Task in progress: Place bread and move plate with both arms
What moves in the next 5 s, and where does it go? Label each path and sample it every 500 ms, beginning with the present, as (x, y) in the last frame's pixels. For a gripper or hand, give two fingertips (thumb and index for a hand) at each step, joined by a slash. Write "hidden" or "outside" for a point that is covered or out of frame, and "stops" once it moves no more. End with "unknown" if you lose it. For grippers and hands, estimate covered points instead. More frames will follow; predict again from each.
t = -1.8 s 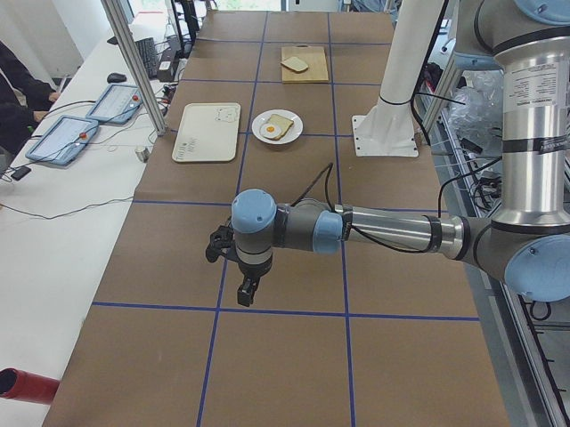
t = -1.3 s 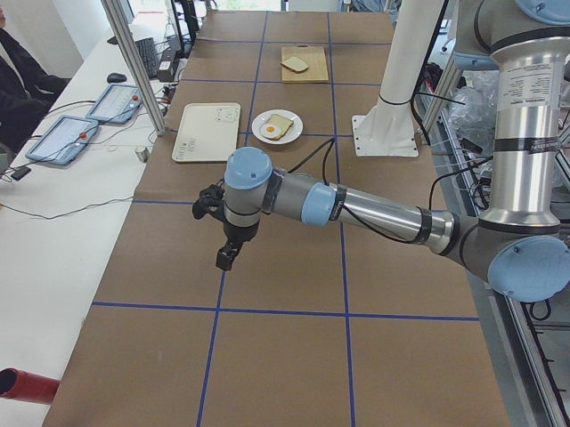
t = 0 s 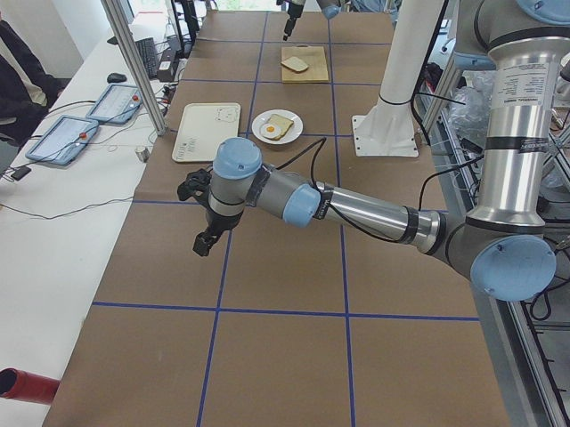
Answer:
plain bread slice: (295, 64) (295, 64) (295, 64) (295, 64) (296, 64) (297, 65) (299, 64) (299, 61) (289, 57) (280, 61) (272, 81)
robot's right gripper: (286, 42)/(289, 38) (291, 57)/(295, 52) (295, 59)/(297, 56) (296, 61)/(298, 58) (297, 62)/(298, 60) (298, 61)/(298, 61) (299, 58)/(299, 58) (295, 52)/(295, 52) (288, 45)/(288, 45) (272, 50)/(272, 50) (264, 75)/(264, 75)

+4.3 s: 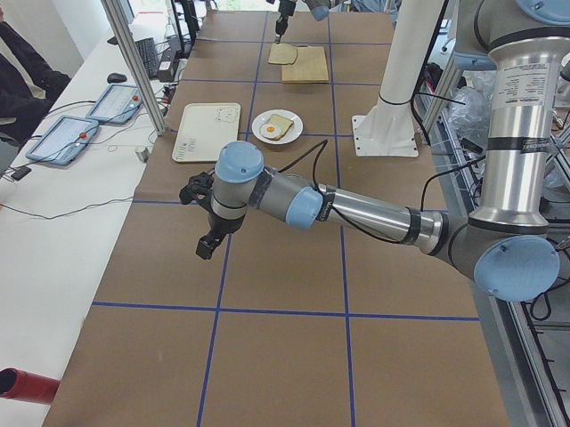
plain bread slice: (282, 54) (275, 75) (267, 95) (265, 109) (269, 118) (275, 125) stops
robot's left gripper: (207, 256)/(230, 233) (208, 257)/(230, 234) (208, 258)/(230, 234) (208, 258)/(230, 234) (208, 261)/(230, 236) (208, 261)/(230, 237) (208, 255)/(229, 231) (220, 220)/(235, 196) (254, 184)/(259, 160) (282, 162)/(281, 139) (294, 150)/(290, 130)
robot's right gripper: (278, 45)/(278, 45) (264, 67)/(264, 67) (267, 86)/(267, 86) (272, 97)/(272, 97) (277, 110)/(278, 110) (281, 112)/(286, 112) (260, 91)/(274, 87) (244, 58)/(253, 50) (252, 26)/(253, 16) (274, 8)/(273, 1) (286, 8)/(284, 0)

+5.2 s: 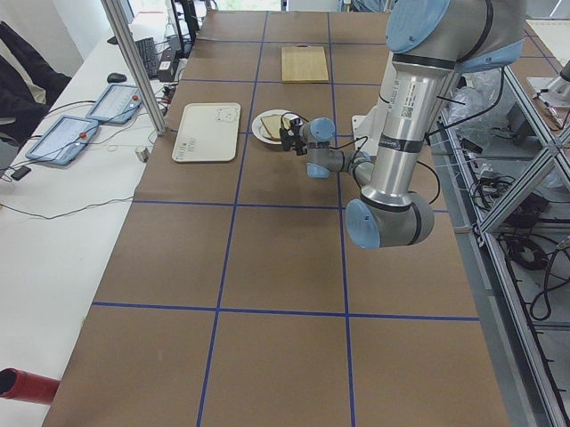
plain bread slice: (276, 126) (276, 126) (276, 126) (275, 126) (274, 121) (273, 113) (251, 109) (220, 114) (203, 120) stops
white round plate: (277, 126) (277, 126) (277, 126) (276, 126) (275, 122) (274, 115) (252, 111) (221, 116) (204, 123) stops
bread slice with fried egg: (277, 126) (277, 126) (277, 126) (276, 126) (275, 122) (274, 115) (252, 112) (221, 117) (204, 123) stops
human hand on the right: outside outside outside outside outside outside outside outside outside (71, 68)/(74, 71) (48, 39)/(51, 43)
robot's left gripper: (294, 148)/(290, 130) (294, 144)/(291, 134) (296, 142)/(294, 135) (296, 140)/(294, 134) (294, 134)/(294, 133) (294, 125)/(293, 124) (273, 115)/(272, 114) (236, 121)/(236, 120) (222, 125)/(222, 124) (227, 124)/(225, 121) (247, 133)/(240, 115)

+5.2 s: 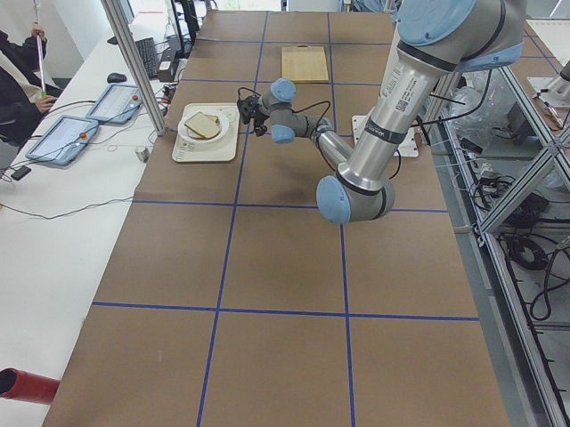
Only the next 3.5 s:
human hand on the left: (46, 96)/(55, 99) (35, 85)/(44, 89) (29, 78)/(37, 83) (34, 80)/(43, 85) (39, 79)/(47, 84) (44, 78)/(52, 84) stops
human hand on the right: (37, 26)/(40, 30) (43, 42)/(49, 47) (48, 52)/(54, 58) outside outside outside (54, 87)/(59, 91) (54, 87)/(59, 91)
robot's left gripper: (252, 133)/(246, 112) (253, 152)/(256, 134) (232, 207)/(244, 189) (228, 273)/(243, 248) (246, 290)/(255, 258) (252, 294)/(261, 263) (255, 297)/(264, 265) (257, 298)/(265, 266)

